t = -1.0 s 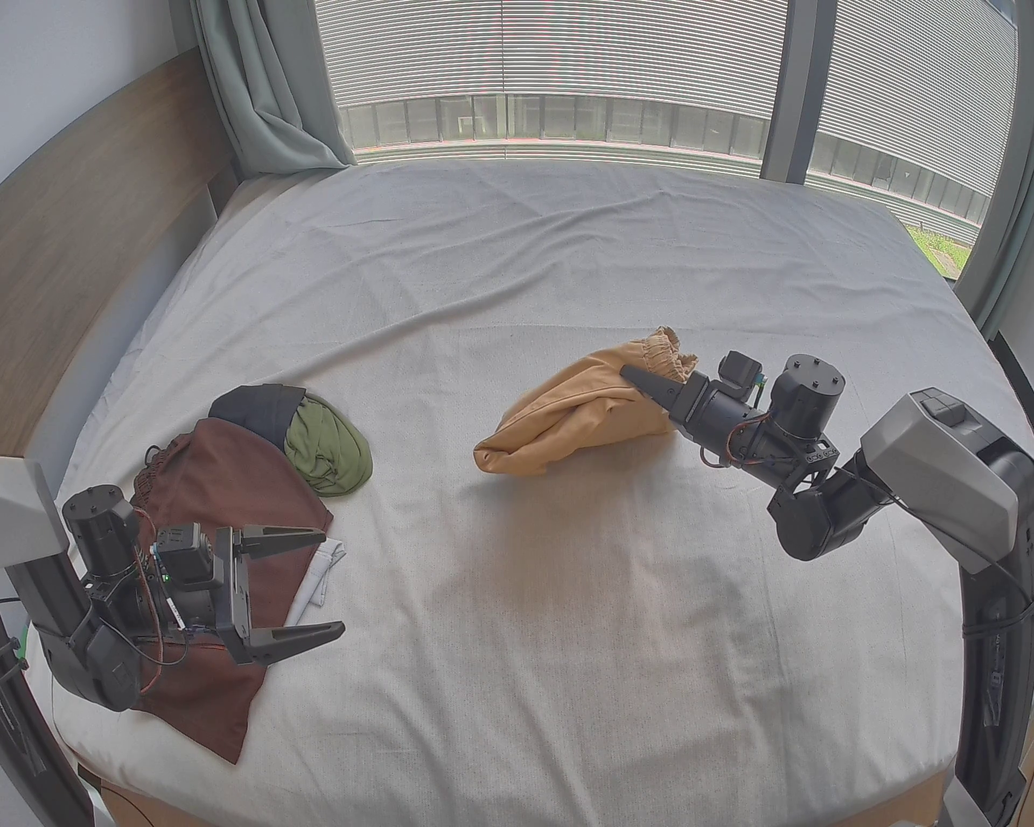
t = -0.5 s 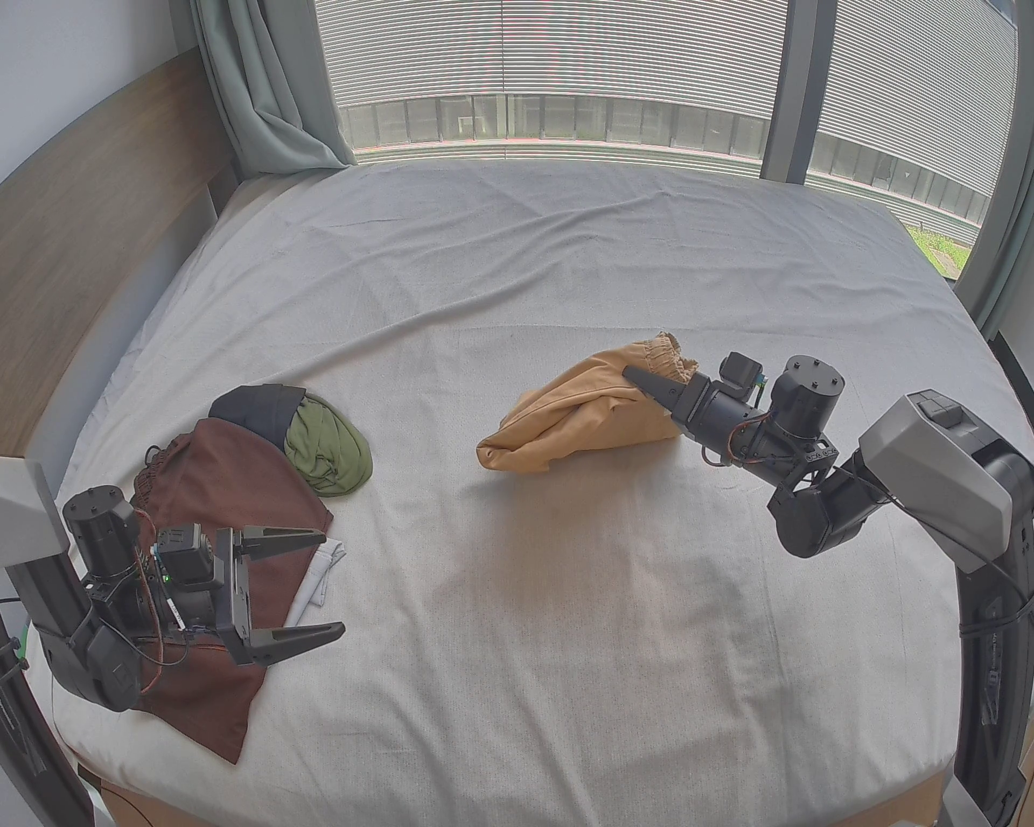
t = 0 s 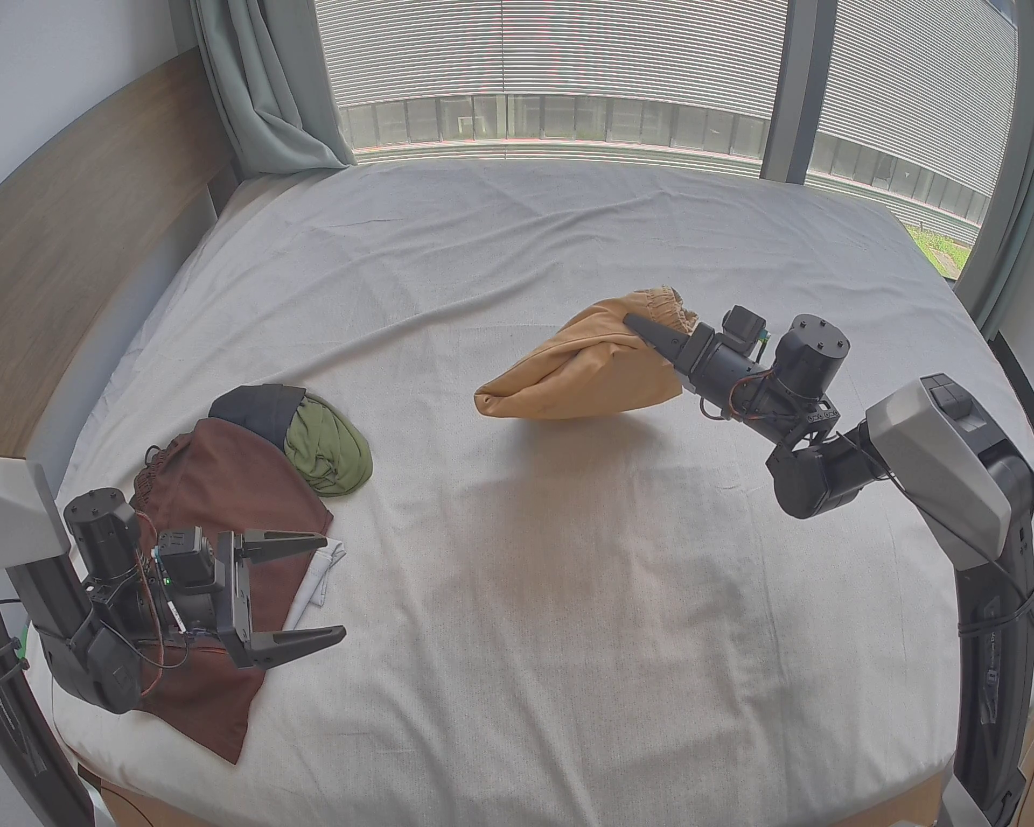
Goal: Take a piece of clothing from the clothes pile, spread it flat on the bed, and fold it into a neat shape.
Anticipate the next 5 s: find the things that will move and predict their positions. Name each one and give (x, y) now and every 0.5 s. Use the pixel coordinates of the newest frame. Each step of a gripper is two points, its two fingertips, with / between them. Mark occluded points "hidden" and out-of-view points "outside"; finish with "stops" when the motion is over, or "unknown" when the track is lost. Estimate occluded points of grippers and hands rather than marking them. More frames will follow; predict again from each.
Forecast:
tan shorts: (591, 362) (589, 370) (580, 421) (582, 441) (586, 444) (589, 447) stops
robot's left gripper: (325, 544)/(342, 631) (330, 552)/(346, 639) (332, 555)/(347, 642) (338, 560)/(353, 649) (340, 562)/(355, 651) (340, 561)/(355, 650) (340, 560)/(354, 650) (340, 560)/(354, 649) (340, 561)/(355, 650) (353, 574)/(366, 667) (391, 617)/(393, 735)
robot's right gripper: (628, 316)/(631, 319) (623, 315)/(625, 318) (623, 428)/(625, 431) (624, 470)/(627, 472) (619, 495)/(645, 509) (591, 518)/(620, 523) (600, 407)/(623, 423) (619, 413)/(643, 430) (620, 444)/(645, 459) (652, 413)/(678, 427) (774, 433)/(810, 413)

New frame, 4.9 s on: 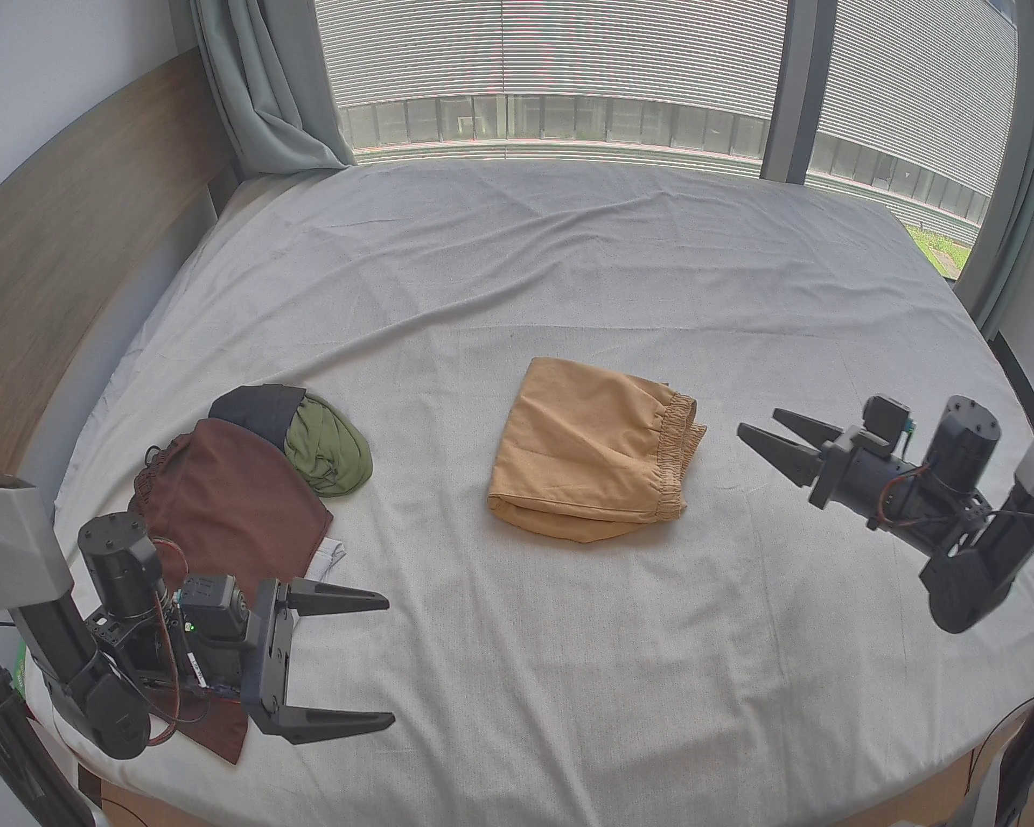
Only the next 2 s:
robot's left gripper: (386, 607)/(390, 717) (365, 640)/(365, 779) (268, 576)/(287, 725) (269, 719)/outside (199, 789)/outside
robot's right gripper: (742, 427)/(777, 412) (881, 437)/(912, 407) (983, 523)/(999, 462) (993, 708)/(1026, 611) (989, 680)/outside

